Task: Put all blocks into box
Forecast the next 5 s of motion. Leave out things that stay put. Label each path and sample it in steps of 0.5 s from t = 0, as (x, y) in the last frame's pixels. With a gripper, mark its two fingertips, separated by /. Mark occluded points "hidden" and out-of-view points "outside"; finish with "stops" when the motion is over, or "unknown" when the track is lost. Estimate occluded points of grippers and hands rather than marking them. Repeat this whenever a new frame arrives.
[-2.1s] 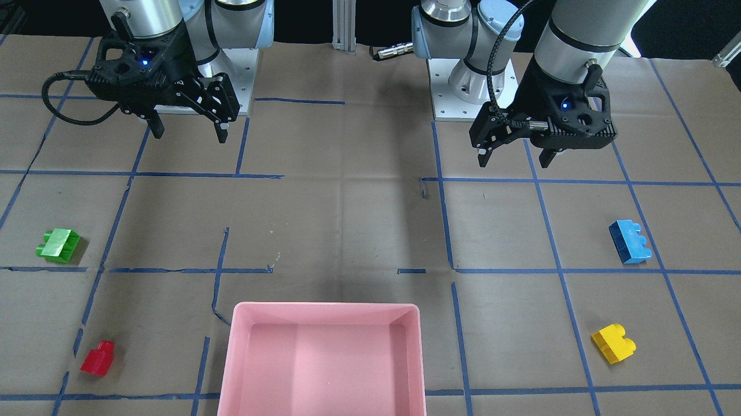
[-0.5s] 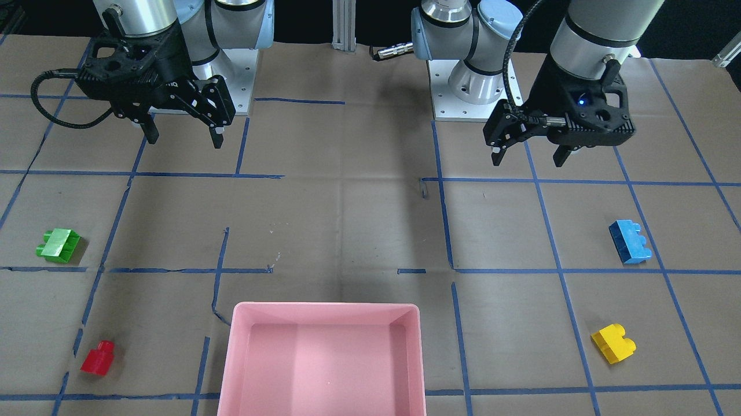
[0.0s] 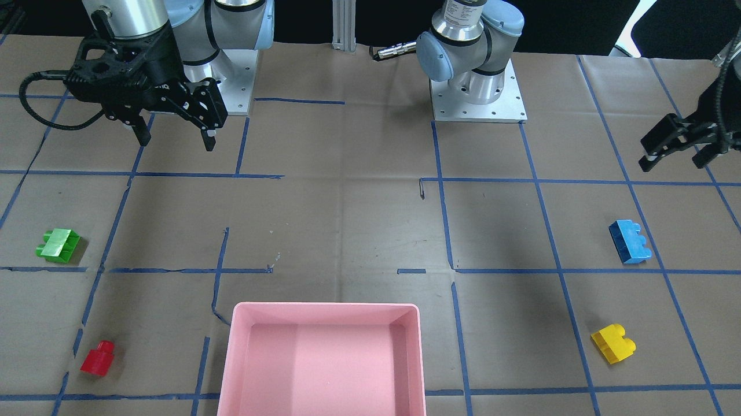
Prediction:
robot's left gripper: (689, 167)/(639, 169) (737, 173)/(693, 176) (725, 199)/(685, 201) (689, 224)/(653, 227) (666, 237)/(632, 241) (658, 246)/(625, 250) (651, 249)/(619, 252) (646, 253)/(617, 255) (640, 255)/(620, 257) (643, 258)/(632, 259) (637, 258)/(636, 258)
robot's right gripper: (210, 150)/(151, 146) (171, 155)/(111, 149) (122, 158)/(60, 150) (66, 160)/(8, 149) (43, 165)/outside (48, 206)/(1, 198) (56, 247)/(10, 241) (77, 245)/(34, 242) (73, 241)/(31, 238) (74, 241)/(34, 239) (77, 244)/(37, 242)

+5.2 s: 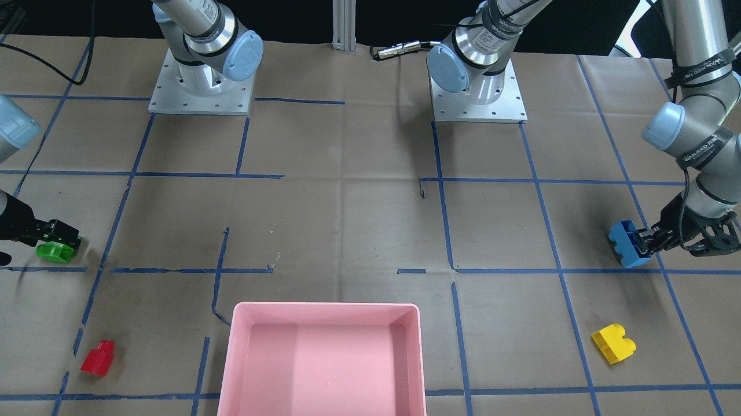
green block: (57, 247) (56, 247) (56, 246) (33, 244) (8, 242) (5, 261) (8, 283) (49, 299) (165, 325) (280, 350) (310, 366)
blue block: (629, 244) (654, 239) (680, 235) (584, 266) (478, 300) (421, 330) (378, 368) (369, 398) stops
robot's left gripper: (638, 258)/(637, 258) (661, 256)/(660, 256) (691, 253)/(689, 253) (632, 289)/(630, 289) (499, 322)/(496, 323) (405, 357)/(403, 357) (397, 375)/(383, 376) (436, 383)/(382, 388) (560, 370)/(503, 383) (671, 353)/(620, 367) (718, 324)/(674, 338)
robot's right gripper: (77, 245)/(38, 242) (78, 244)/(41, 241) (73, 242)/(44, 240) (64, 240)/(37, 238) (26, 236)/outside outside (26, 276)/outside (79, 295)/(44, 299) (191, 316)/(159, 319) (309, 344)/(276, 345) (336, 353)/(303, 353)

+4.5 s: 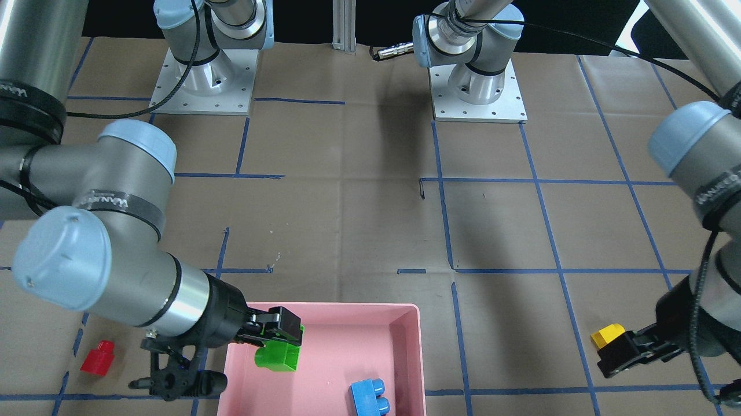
green block: (279, 350) (309, 366) (325, 376) stops
robot's left gripper: (669, 353)/(617, 367) (719, 325)/(675, 339) (677, 312)/(640, 329) (646, 314)/(613, 332) (637, 320)/(604, 338) (637, 327)/(606, 346) (631, 331)/(600, 349) (631, 335)/(601, 352) (625, 338)/(604, 350) (628, 338)/(607, 349) (648, 337)/(623, 345)
robot's right gripper: (308, 343)/(275, 344) (336, 353)/(303, 353) (341, 353)/(292, 353) (292, 352)/(237, 352) (216, 321)/(159, 320) (136, 328)/(80, 326) (106, 329)/(50, 325) (113, 334)/(59, 332) (120, 347)/(70, 343) (130, 353)/(82, 349) (127, 357)/(79, 354)

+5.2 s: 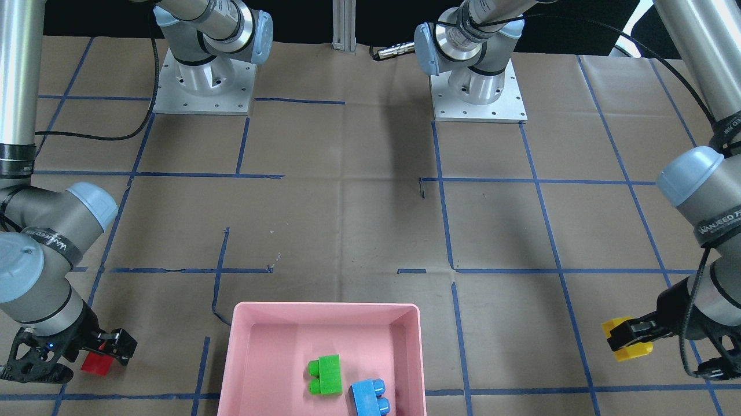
red block: (98, 358) (97, 360) (96, 362) (81, 360) (84, 342) (163, 336) (256, 331) (271, 341) (266, 355) stops
yellow block: (628, 339) (549, 368) (414, 382) (373, 394) (363, 395) stops
robot's left gripper: (641, 339)/(614, 345) (565, 362)/(530, 363) (433, 376)/(396, 375) (391, 387)/(356, 386) (417, 388)/(361, 386) (480, 325)/(417, 320) (528, 235)/(466, 228) (540, 184)/(483, 175) (548, 168)/(491, 163) (551, 168)/(494, 164) (541, 166)/(484, 161)
robot's right gripper: (126, 360)/(78, 357) (124, 362)/(83, 360) (109, 364)/(91, 363) (94, 364)/(75, 364) (96, 343)/(76, 344) (152, 328)/(132, 327) (267, 332)/(250, 326) (311, 351)/(295, 344) (313, 366)/(273, 348) (290, 362)/(242, 344) (255, 287)/(194, 284)

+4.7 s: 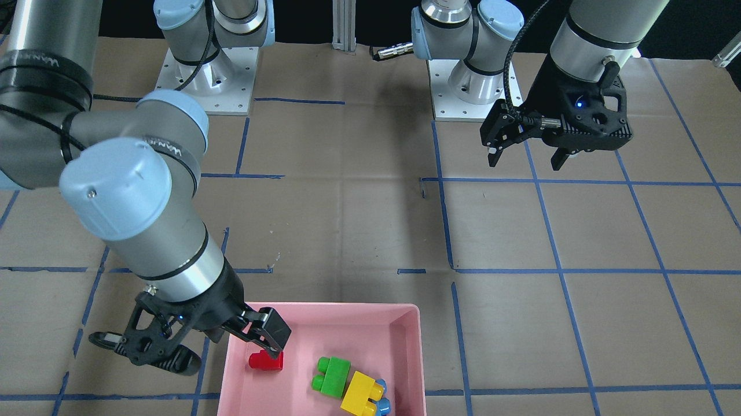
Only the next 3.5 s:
robot's right gripper: (276, 348)/(223, 334) (252, 253)/(191, 251) (254, 169)/(200, 168) (246, 157)/(191, 156) stops

